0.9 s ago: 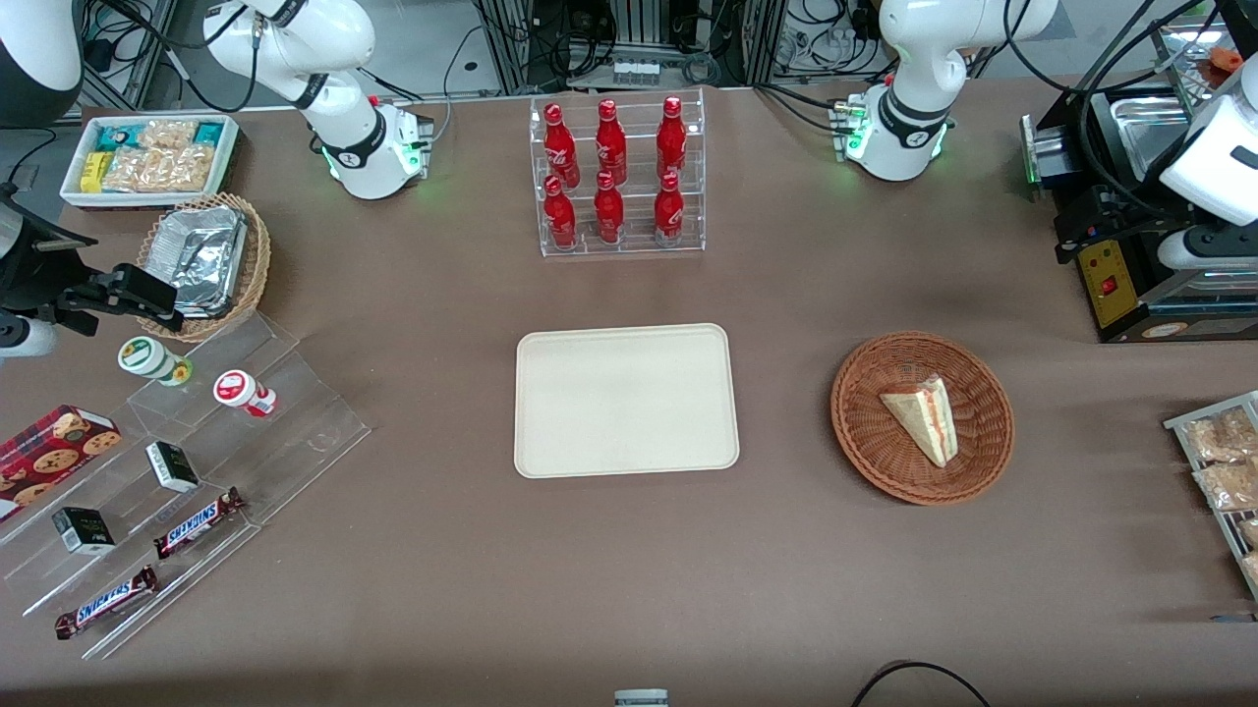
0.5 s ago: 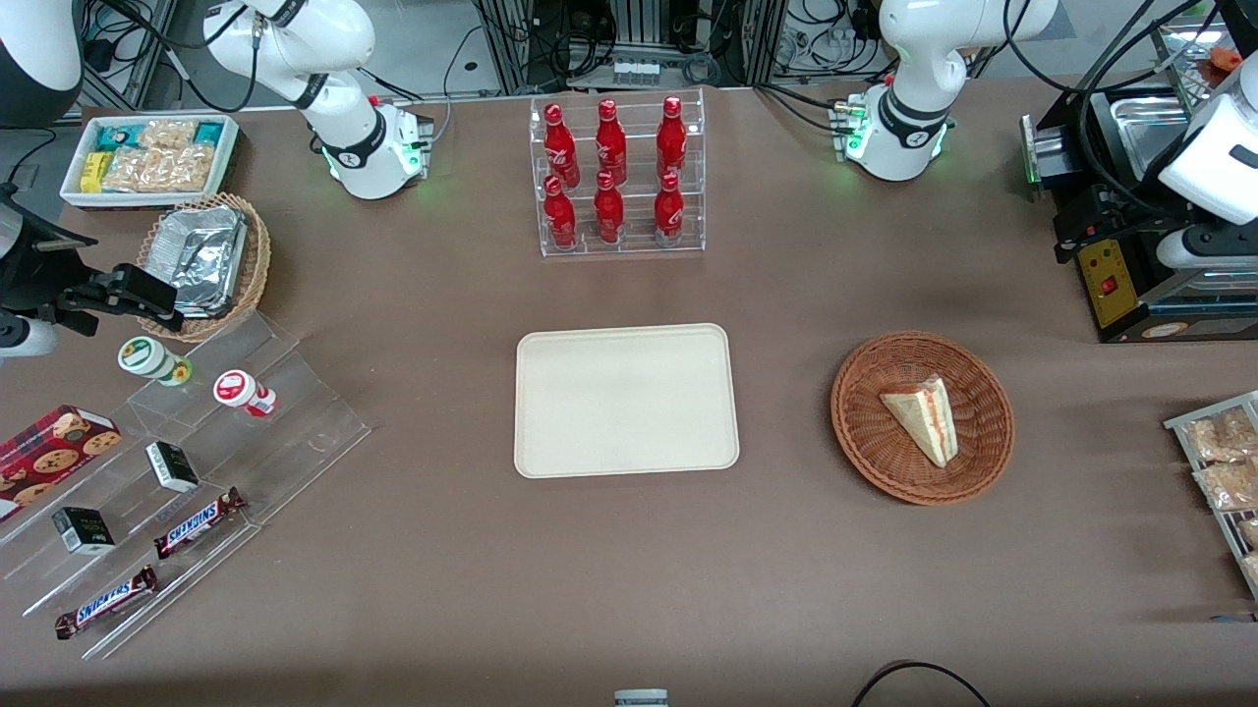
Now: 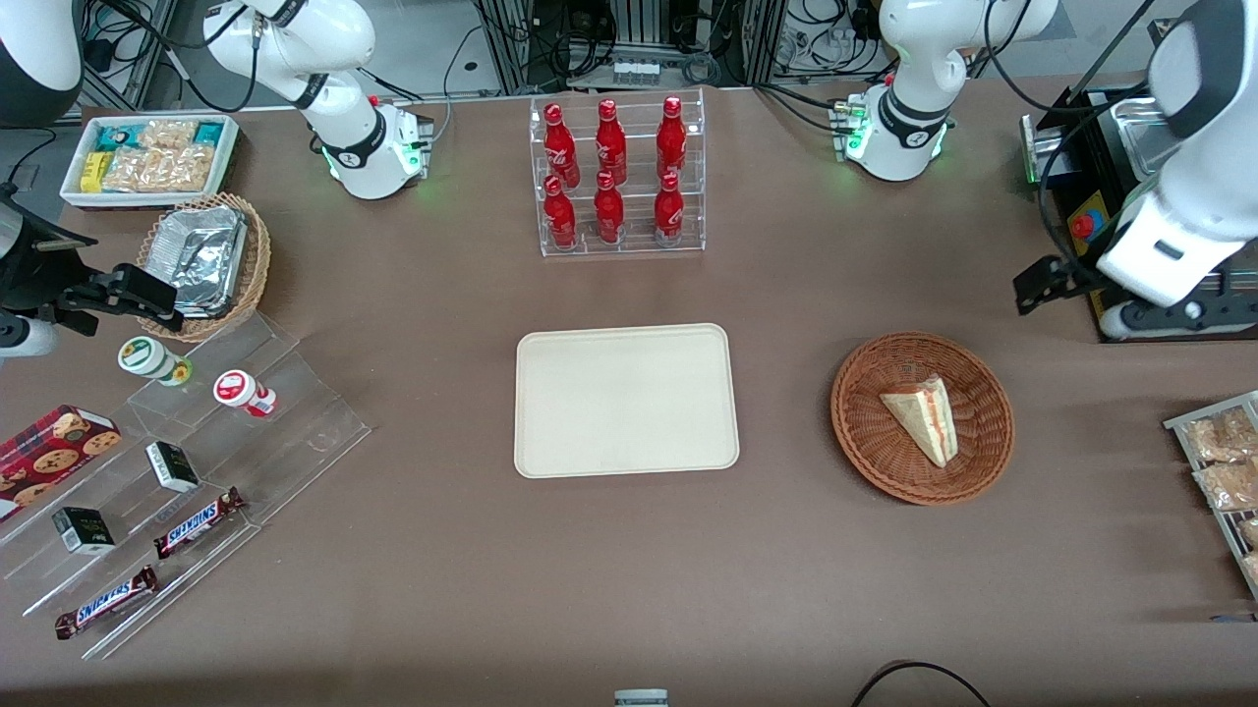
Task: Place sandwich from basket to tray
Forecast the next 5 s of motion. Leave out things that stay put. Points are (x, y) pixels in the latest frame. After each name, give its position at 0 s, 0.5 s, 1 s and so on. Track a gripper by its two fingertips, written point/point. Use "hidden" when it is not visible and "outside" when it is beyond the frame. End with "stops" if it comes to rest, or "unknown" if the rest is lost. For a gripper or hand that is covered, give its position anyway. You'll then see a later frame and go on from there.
triangular sandwich: (924, 418) (924, 418) (924, 418) (924, 418) (924, 418) (927, 426) (930, 410) (822, 402) (707, 397) (649, 395) (635, 401)
gripper: (1021, 310)/(1097, 303) (964, 365)/(1018, 341) (932, 396)/(979, 371) (913, 406)/(958, 383) (906, 410)/(950, 388) (918, 415)/(935, 406) (930, 397)/(940, 392) (814, 373)/(824, 371) (702, 368)/(711, 367) (646, 371)/(655, 371) (633, 379)/(641, 379)

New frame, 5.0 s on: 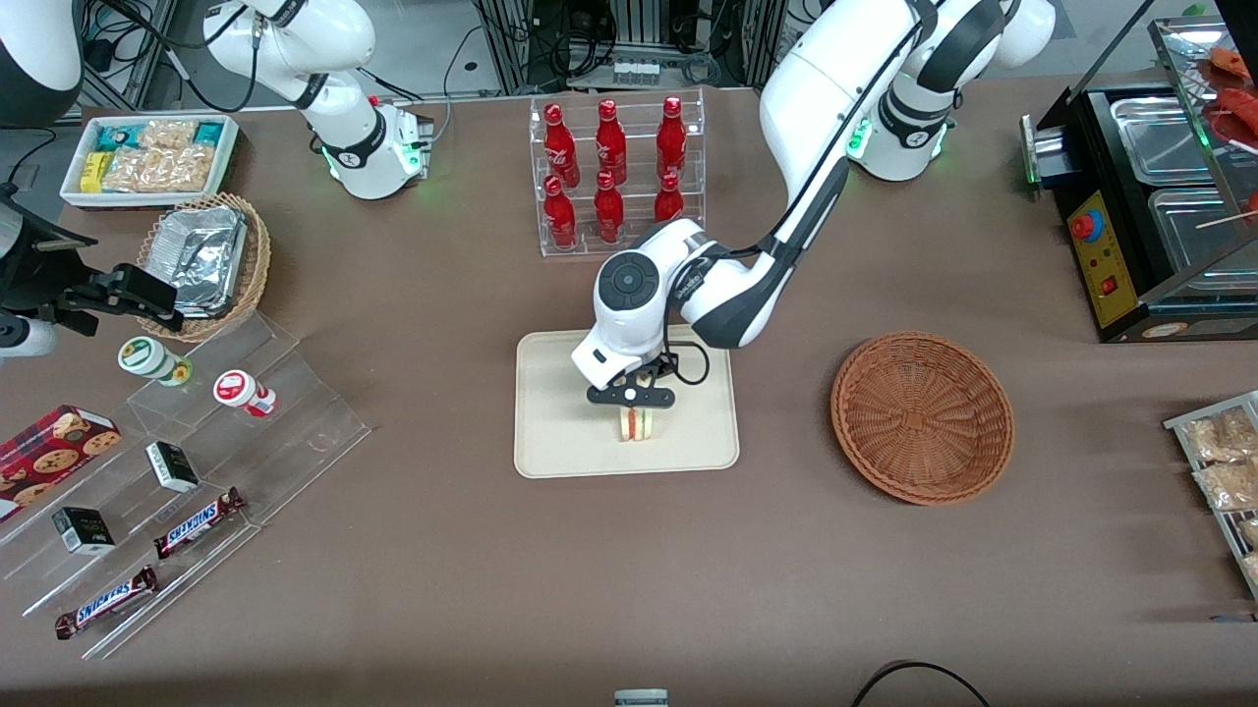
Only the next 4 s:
gripper: (633, 379)/(641, 379) (627, 380)/(639, 380) (604, 385)/(651, 386) (628, 406)/(689, 398) (747, 397)/(814, 378) (874, 337)/(950, 323) (1011, 295)/(1095, 289) (1084, 272)/(1172, 265) (1084, 294)/(1171, 287)

